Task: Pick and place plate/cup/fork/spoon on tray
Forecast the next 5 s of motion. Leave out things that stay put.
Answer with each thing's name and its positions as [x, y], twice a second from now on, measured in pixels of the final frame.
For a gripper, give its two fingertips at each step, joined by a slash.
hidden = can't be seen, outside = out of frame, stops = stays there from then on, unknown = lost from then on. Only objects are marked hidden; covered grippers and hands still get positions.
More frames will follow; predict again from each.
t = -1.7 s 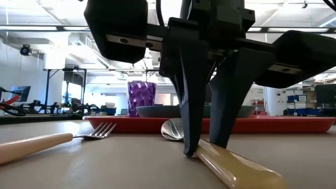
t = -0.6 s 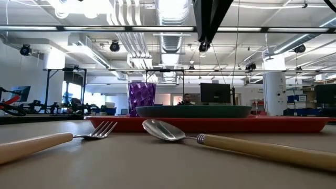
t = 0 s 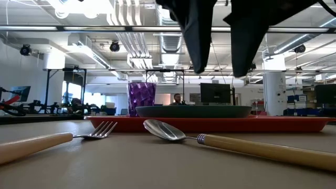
spoon with wooden handle: [244, 146] [244, 146] [244, 146] [249, 127] [246, 73] [251, 40] [273, 46] [268, 90] [265, 107] hidden hidden
robot's right gripper: [214, 45]/[247, 54] [223, 110]/[259, 114] [231, 155]/[266, 154] [254, 154]/[261, 154] [237, 38]/[244, 40] [238, 38]/[242, 38] [282, 38]/[285, 38] [270, 85]/[273, 85] [265, 104]/[268, 104] [267, 108]/[270, 109] [269, 122]/[272, 122]

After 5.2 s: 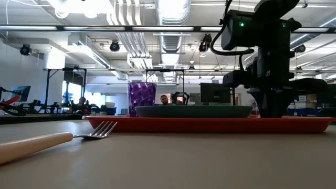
fork with peach handle: [52, 141] [52, 141] [52, 141] [52, 141] [52, 141] [52, 141] [52, 141] [52, 141] [52, 141] [62, 145] [74, 150]
robot's left gripper: outside outside outside outside [80, 1]/[80, 1] [80, 29]/[80, 29] [51, 97]/[51, 97] [36, 105]/[36, 105] [53, 132]/[53, 132] [80, 146]/[80, 146] [92, 130]/[92, 130]
robot's right gripper: [269, 122]/[272, 122] [270, 122]/[273, 122] [265, 122]/[268, 122] [260, 121]/[270, 122] [247, 84]/[256, 88] outside outside outside outside outside outside

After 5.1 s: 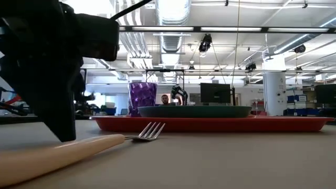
fork with peach handle: [76, 151] [76, 151] [76, 151] [81, 150] [85, 149] [88, 149] [88, 149] [88, 149] [90, 149] [90, 149] [93, 150]
robot's left gripper: [73, 134]/[73, 134] [66, 132]/[66, 132] [82, 155]/[82, 155] [98, 171]/[98, 171] [162, 131]/[162, 131] [131, 96]/[131, 96] [98, 115]/[98, 115] [92, 181]/[92, 181] [215, 125]/[215, 125] [131, 116]/[131, 116] [117, 146]/[117, 146]

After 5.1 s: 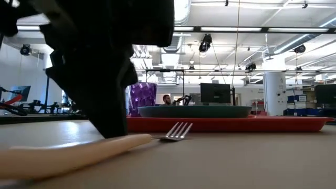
fork with peach handle: [93, 151] [258, 156] [269, 156] stops
robot's left gripper: [120, 150]/[120, 150] [220, 114]/[220, 114] [178, 8]/[178, 8] outside outside outside [56, 2]/[56, 2] stops
robot's right gripper: outside outside outside outside outside outside [203, 78]/[230, 83] [215, 81]/[247, 86] [214, 111]/[247, 115] [215, 139]/[251, 143] [250, 150]/[255, 150]

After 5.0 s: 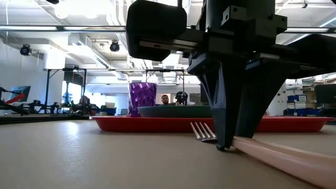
fork with peach handle: [269, 154] [211, 49] [240, 15] [296, 41] [304, 86] [294, 95] [279, 106] hidden hidden hidden hidden
red tray: [212, 124] [212, 124] [212, 124] [212, 124] [212, 124] [212, 124] [212, 124] [207, 124] [204, 124] stops
robot's left gripper: outside outside outside outside outside [69, 23]/[69, 23] [80, 37]/[80, 37] [102, 29]/[102, 29] [110, 34]/[110, 34] [112, 37]/[112, 37] [112, 38]/[112, 38]
robot's right gripper: [251, 150]/[255, 150] [181, 49]/[184, 51] [224, 16]/[225, 16] [282, 38]/[283, 38] [308, 88]/[309, 88] [286, 85]/[287, 86] [262, 98]/[263, 98] [268, 119]/[269, 119] [260, 119]/[261, 119] [265, 118]/[266, 119] [262, 117]/[269, 120]

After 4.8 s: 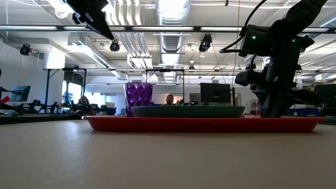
robot's right gripper: [264, 118]/[268, 119] [261, 114]/[268, 117] [249, 81]/[255, 86] [236, 63]/[239, 68] [219, 66]/[219, 66] [202, 67]/[202, 67] [185, 88]/[185, 88] [191, 101]/[191, 102] [193, 103]/[193, 103] [194, 104]/[194, 104] [200, 109]/[200, 109]

